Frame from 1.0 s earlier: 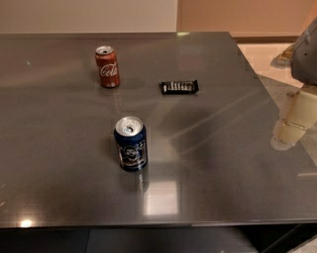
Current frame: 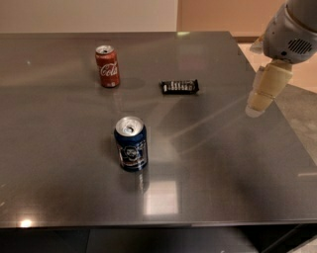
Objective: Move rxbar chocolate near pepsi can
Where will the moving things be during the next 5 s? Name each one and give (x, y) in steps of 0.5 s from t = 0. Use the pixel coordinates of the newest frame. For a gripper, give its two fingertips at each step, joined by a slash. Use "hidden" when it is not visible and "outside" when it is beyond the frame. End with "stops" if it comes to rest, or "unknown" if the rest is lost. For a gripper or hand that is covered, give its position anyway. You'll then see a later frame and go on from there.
black rxbar chocolate bar: (180, 87) (180, 87) (180, 87) (180, 87) (180, 87) (180, 87) (180, 87) (179, 87) (179, 86) (178, 95) (176, 105)
robot gripper with beige fingers: (253, 114)/(254, 49) (232, 103)/(235, 49) (212, 100)/(217, 55) (201, 101)/(206, 61) (195, 101)/(201, 65) (190, 100)/(196, 69) (188, 98)/(193, 73) (188, 95)/(192, 77) (188, 92)/(191, 81) (188, 99)/(189, 87) (188, 110)/(185, 96)

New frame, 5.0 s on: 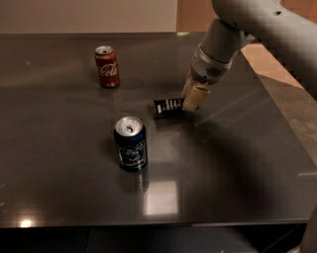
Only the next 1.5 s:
black rxbar chocolate bar: (176, 105) (173, 124) (169, 139) (167, 140)
robot gripper with beige fingers: (188, 110)/(185, 96) (186, 127)/(181, 113) (184, 141)/(177, 126) (183, 142)/(175, 127)

